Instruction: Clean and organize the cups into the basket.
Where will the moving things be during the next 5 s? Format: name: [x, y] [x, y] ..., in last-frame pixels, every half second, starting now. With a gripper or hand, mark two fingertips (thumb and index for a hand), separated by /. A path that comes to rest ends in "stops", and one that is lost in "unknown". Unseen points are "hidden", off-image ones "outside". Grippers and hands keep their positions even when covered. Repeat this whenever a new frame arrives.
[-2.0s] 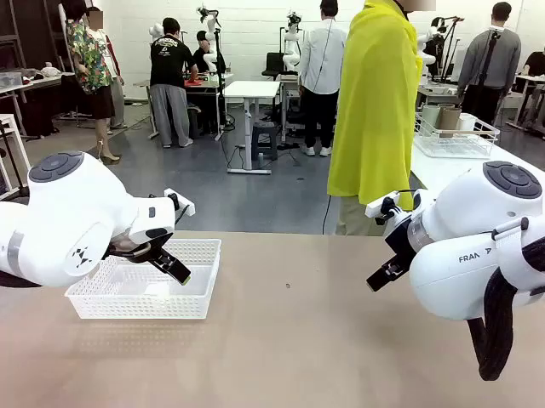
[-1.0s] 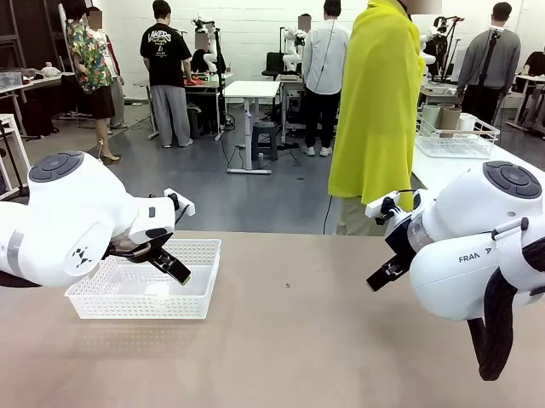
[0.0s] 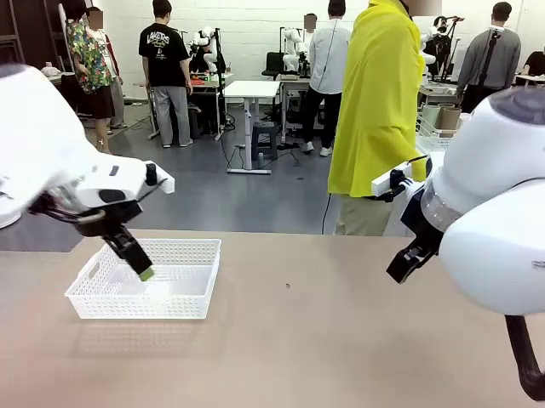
green cup: [430, 120] hidden hidden hidden hidden hidden hidden hidden [454, 84] hidden hidden
blue towel: hidden hidden hidden [504, 177] [489, 156] [470, 129] [460, 113] [461, 114] [463, 117] [463, 127] [458, 115]
hand on the left: outside outside outside outside outside outside [449, 82]/[456, 86] [450, 76]/[455, 82] [444, 80]/[450, 84] outside [431, 71]/[439, 78]
hand on the right: outside [463, 105]/[461, 111] outside [509, 153]/[513, 160] [494, 128]/[499, 134] [476, 98]/[482, 102] [464, 80]/[470, 84] [464, 82]/[468, 86] [473, 84]/[471, 92] [462, 80]/[464, 87] [454, 78]/[456, 85]
robot's left gripper: [148, 276]/[125, 250] [130, 270]/[108, 241] [120, 236]/[101, 229] [30, 180]/[31, 211] outside outside outside stops
robot's right gripper: [434, 252]/[399, 278] [454, 248]/[415, 278] [481, 225]/[441, 228] outside outside outside outside stops

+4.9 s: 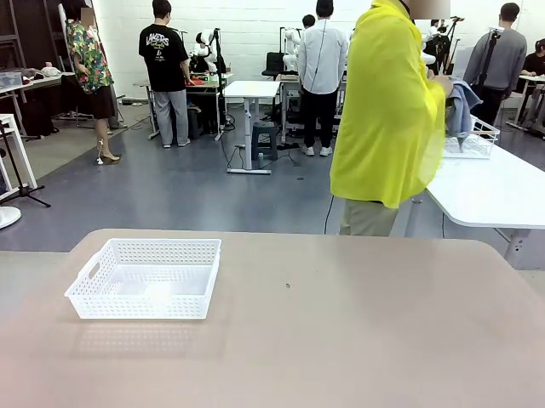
green cup: hidden [439, 87] hidden [462, 131] [493, 224] [425, 269] [407, 285] stops
blue towel: [461, 110] [450, 134] [450, 139] [455, 142] [459, 126] [453, 145] [452, 149] [451, 144] [436, 141] [422, 139] [428, 134]
hand on the left: [431, 71]/[439, 78] outside outside outside [467, 109]/[457, 115] [474, 112]/[462, 116] [475, 112]/[463, 116] [470, 105]/[459, 112] [453, 97]/[450, 103] [440, 91]/[442, 96] [437, 92]/[440, 97]
hand on the right: [449, 78]/[452, 86] [473, 75]/[473, 82] [460, 72]/[477, 82] [475, 110]/[487, 118] [492, 187]/[498, 202] [439, 229]/[411, 243] [433, 259]/[373, 260] [509, 162]/[503, 171] [483, 114]/[484, 123] [449, 95]/[444, 102] [452, 92]/[450, 101]
robot's left gripper: outside outside outside outside outside outside outside outside [12, 230]/outside [32, 251]/outside [33, 247]/outside

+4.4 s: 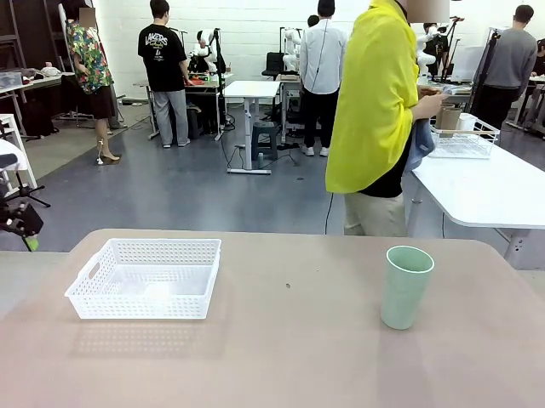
blue towel: [421, 140] [427, 135] [433, 130] [439, 127] [443, 130] [459, 110] [465, 103] stops
hand on the right: [448, 95]/[443, 102] [452, 92]/[449, 101] [455, 89]/[454, 100] [459, 88]/[460, 100] [464, 92]/[462, 104] [458, 75]/[473, 84] [453, 78]/[475, 87] [451, 86]/[473, 96] stops
robot's left gripper: [33, 249]/outside [33, 247]/outside [49, 240]/[1, 241] [96, 246]/[54, 245] [103, 251]/[62, 251] [108, 253]/[68, 254] [108, 253]/[69, 252] [106, 254]/[67, 253] [106, 256]/[67, 254] [109, 267]/[71, 263] [108, 267]/[70, 263]
robot's right gripper: outside outside [529, 300]/outside [496, 297]/[529, 339] [492, 298]/[525, 338] [475, 288]/[503, 332] [449, 285]/[464, 322] [437, 282]/[446, 315] [438, 281]/[448, 314] [429, 281]/[437, 311] [411, 281]/[420, 309]

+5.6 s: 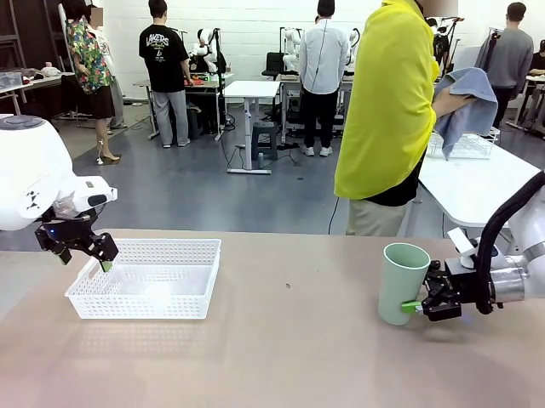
white perforated basket: [146, 279] [146, 279] [146, 279] [144, 279] [142, 279] [167, 277] [200, 278] [232, 279] [262, 280] [275, 280] [279, 280]
green cup: [403, 284] [399, 281] [398, 279] [398, 279] [400, 277] [423, 246] [460, 189] [498, 129] [506, 117] [481, 131] [439, 153]
robot's left gripper: [106, 269]/[70, 262] [101, 280]/[65, 275] [93, 282]/[86, 282] [89, 282]/[86, 282] [88, 282]/[85, 282] [111, 278]/[109, 278] [146, 274]/[144, 274] [177, 277]/[175, 277] [205, 274]/[202, 274] [217, 276]/[214, 276] [217, 276]/[215, 276]
robot's right gripper: [394, 281]/[401, 308] [384, 284]/[392, 310] [382, 284]/[388, 307] [382, 291]/[385, 302] [383, 285]/[389, 306] [406, 256]/[410, 281] [454, 184]/[454, 209] [486, 133]/[482, 155] [486, 134]/[482, 155] [487, 134]/[482, 155] [451, 161]/[452, 187]

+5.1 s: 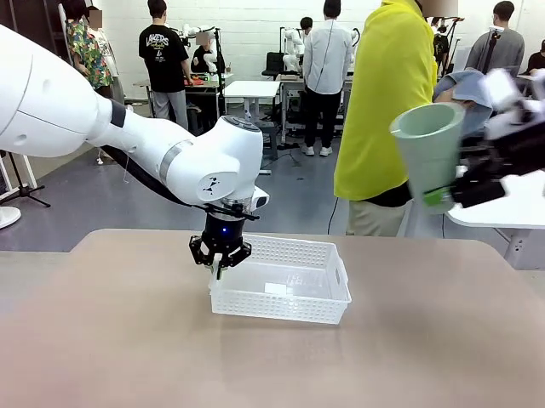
green cup: [431, 157] [391, 204] [356, 242] [344, 249] [331, 257] [313, 256] [299, 264] [298, 269] [300, 272] [302, 276] [303, 281]
robot's right gripper: [428, 170]/[430, 197] [389, 225]/[392, 248] [374, 243]/[378, 267] [380, 242]/[385, 264] [349, 258]/[358, 281] [325, 256]/[333, 278] [306, 267]/[314, 287] [311, 268]/[319, 287] [311, 272]/[319, 292] [314, 279]/[322, 300] [317, 277]/[326, 301]

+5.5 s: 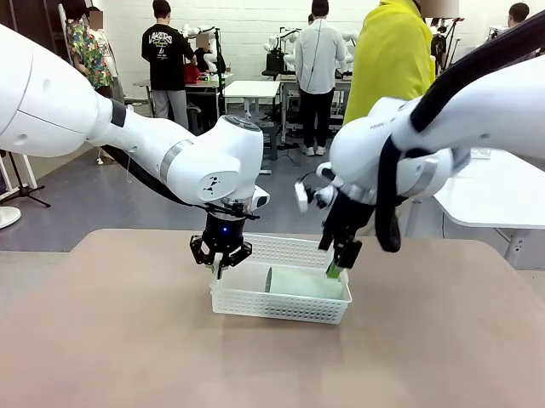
brown cup: hidden [442, 99] [443, 98] [447, 101] [461, 117] [489, 175] [465, 213] [440, 252] [426, 275] stops
blue towel: [454, 133] [453, 133] [453, 139] [454, 139] [471, 132] [473, 134] [471, 134] [468, 134] [463, 133] [453, 131] [444, 130]
hand on the left: outside outside outside [445, 89]/[448, 98] [455, 89]/[460, 98] [468, 91]/[478, 103] [467, 90]/[476, 101] [466, 90]/[473, 100] [463, 88]/[468, 98] [455, 86]/[458, 94] [448, 83]/[449, 90]
hand on the right: outside [484, 82]/[484, 93] [478, 82]/[483, 93] [474, 89]/[487, 98] [463, 106]/[481, 113] [492, 150]/[506, 167] [493, 147]/[504, 161] [494, 144]/[503, 156] [488, 133]/[496, 143] [475, 112]/[481, 121] [462, 91]/[466, 99]
robot's right gripper: [325, 246]/[332, 272] [411, 219]/[420, 249] [492, 228]/[506, 255] [521, 243]/[539, 267] [517, 239]/[535, 264] [518, 240]/[537, 264] [518, 240]/[536, 264] [518, 240]/[536, 264] [482, 265]/[500, 286] [465, 275]/[481, 294] [452, 273]/[464, 291]

